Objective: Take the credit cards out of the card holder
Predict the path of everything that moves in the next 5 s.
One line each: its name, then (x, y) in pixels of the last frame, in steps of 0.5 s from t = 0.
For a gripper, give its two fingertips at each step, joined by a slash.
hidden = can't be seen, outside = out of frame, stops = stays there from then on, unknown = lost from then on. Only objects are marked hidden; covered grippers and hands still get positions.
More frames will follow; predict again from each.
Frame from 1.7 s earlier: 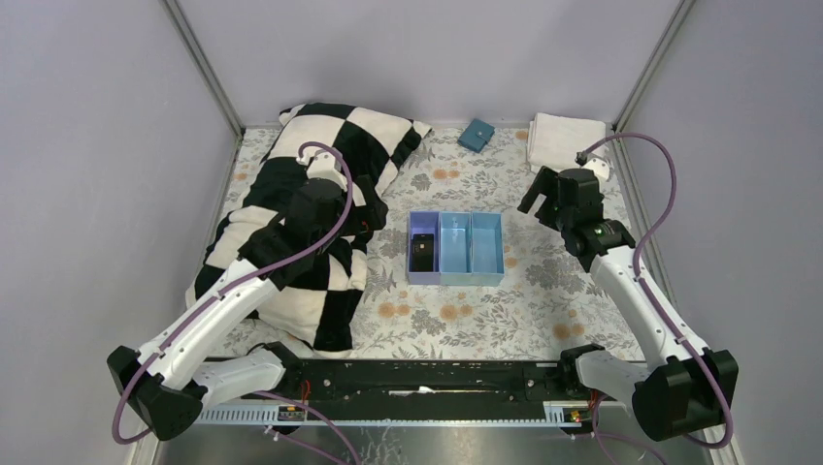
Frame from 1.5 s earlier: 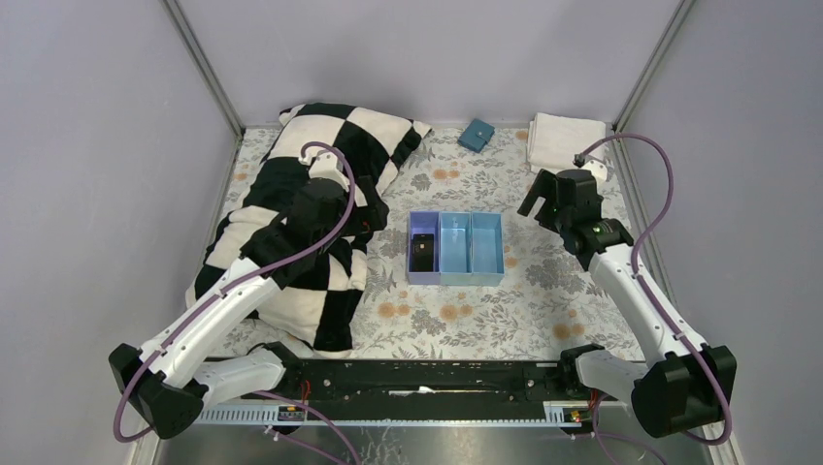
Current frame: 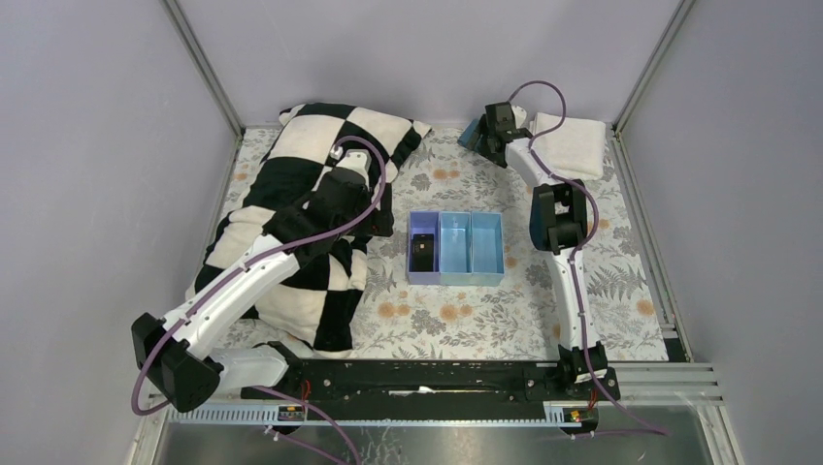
blue card holder: (476, 135) (476, 134) (479, 137) (502, 165) (513, 194) (523, 223) (530, 244) hidden (529, 250) stops
blue three-compartment tray: (455, 248) (455, 248) (455, 248) (455, 248) (455, 248) (455, 248) (453, 248) (440, 248) (428, 248) stops
black card: (422, 252) (422, 252) (422, 252) (422, 252) (422, 252) (422, 252) (420, 251) (408, 250) (397, 249) stops
robot's left gripper: (353, 217)/(392, 220) (358, 219)/(396, 223) (357, 218)/(395, 223) (370, 216)/(407, 222) (368, 219)/(405, 226) (373, 222)/(408, 229) (364, 217)/(401, 222) (362, 211)/(400, 215) (371, 218)/(409, 221) (405, 222)/(442, 233) (404, 219)/(441, 229)
robot's right gripper: (472, 141)/(495, 153) (474, 131)/(487, 144) (480, 139)/(480, 139) (507, 168)/(507, 168) (527, 224)/(527, 224) (536, 247)/(552, 258) (518, 235)/(535, 245) (486, 247)/(503, 255) (490, 237)/(510, 244) (526, 231)/(546, 237) (537, 239)/(540, 239)

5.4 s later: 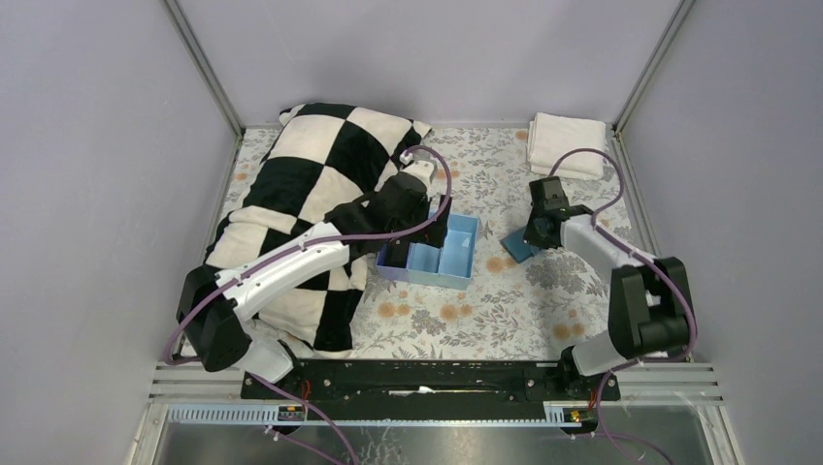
blue card holder: (521, 244) (522, 262) (522, 269) (526, 275) (521, 274) (520, 275) (532, 279) (536, 282) (526, 283) (522, 278) (521, 277)
robot's left gripper: (410, 222)/(446, 232) (447, 228)/(480, 240) (465, 237)/(496, 248) (501, 264)/(528, 272) (518, 254)/(544, 259) (527, 267)/(547, 270) (546, 297)/(561, 302) (535, 298)/(552, 305) (519, 251)/(543, 256) (508, 265)/(534, 275) (504, 261)/(530, 271)
robot's right gripper: (533, 240)/(533, 240) (536, 232)/(536, 232) (543, 244)/(543, 244) (555, 272)/(567, 281) (548, 249)/(558, 257) (562, 248)/(569, 255) (568, 241)/(575, 248) (555, 274)/(559, 279) (550, 279)/(553, 284) (546, 273)/(550, 278) (544, 269)/(548, 274)

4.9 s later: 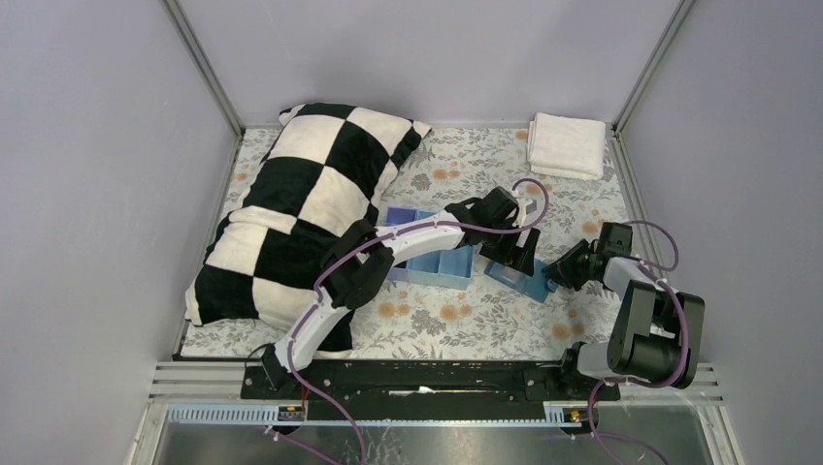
robot's left gripper: (507, 263)/(533, 273) (498, 250)/(523, 259) (504, 257)/(529, 264) (513, 268)/(536, 274) (526, 287)/(548, 291) (525, 294)/(546, 298) (526, 281)/(547, 286) (507, 256)/(532, 257) (502, 262)/(527, 264) (504, 263)/(530, 266) (510, 264)/(535, 270)
robot's right gripper: (544, 270)/(548, 275) (543, 268)/(548, 274) (543, 268)/(548, 274) (542, 268)/(547, 273) (543, 266)/(548, 273) (553, 245)/(558, 253) (539, 252)/(543, 260) (537, 272)/(541, 279) stops

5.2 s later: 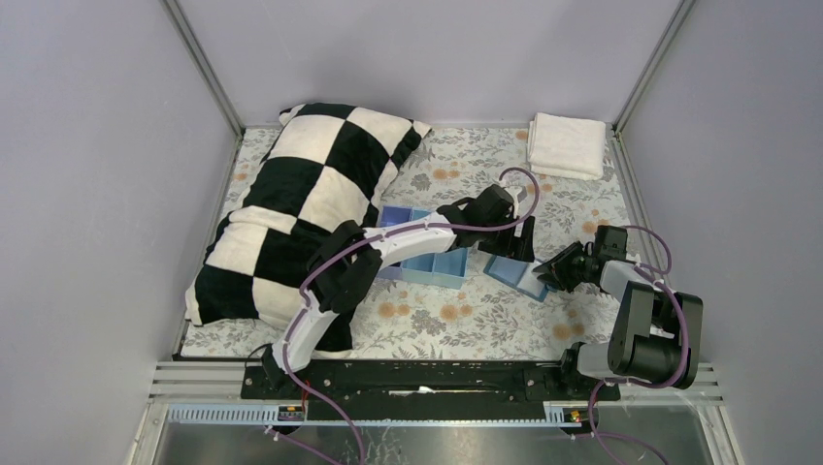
robot's left gripper: (507, 252)/(533, 259) (498, 259)/(525, 265) (504, 264)/(530, 270) (518, 274)/(542, 277) (531, 278)/(553, 279) (506, 273)/(530, 273) (502, 261)/(526, 261) (501, 268)/(525, 268) (513, 268)/(520, 268) (516, 269)/(516, 269) (502, 267)/(502, 267)
robot's right gripper: (535, 269)/(540, 276) (535, 269)/(540, 277) (535, 269)/(540, 277) (538, 269)/(543, 277) (566, 252)/(574, 262) (551, 252)/(558, 261) (541, 270)/(547, 278) (540, 266)/(545, 274) (539, 264)/(545, 273) (534, 265)/(540, 273) (529, 264)/(534, 272)

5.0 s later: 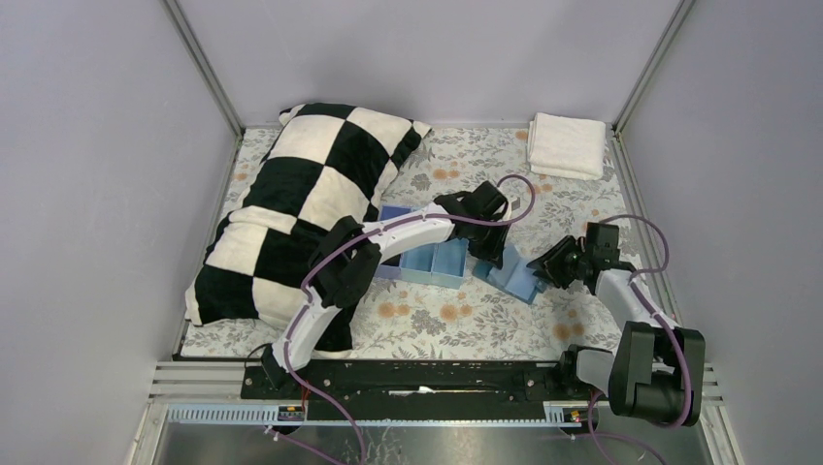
robot's right gripper: (529, 264)/(535, 271) (525, 270)/(532, 279) (525, 269)/(532, 278) (529, 268)/(537, 277) (536, 255)/(545, 265) (526, 264)/(534, 274) (519, 260)/(528, 270) (512, 264)/(523, 275) stops

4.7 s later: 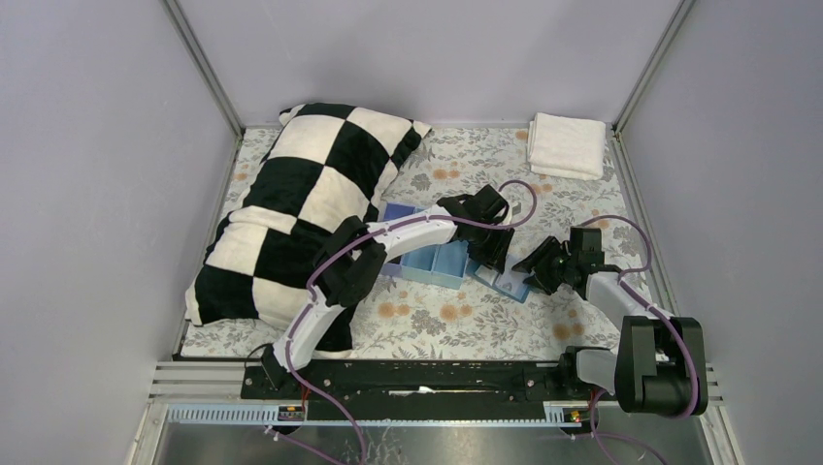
robot's left gripper: (494, 268)/(503, 271) (500, 252)/(510, 256) (504, 261)/(514, 264) (508, 264)/(517, 267) (498, 268)/(507, 271) (504, 276)/(513, 279) (504, 277)/(513, 280) (503, 262)/(513, 266) (499, 267)/(509, 271) (497, 273)/(506, 276) (502, 276)/(511, 279)

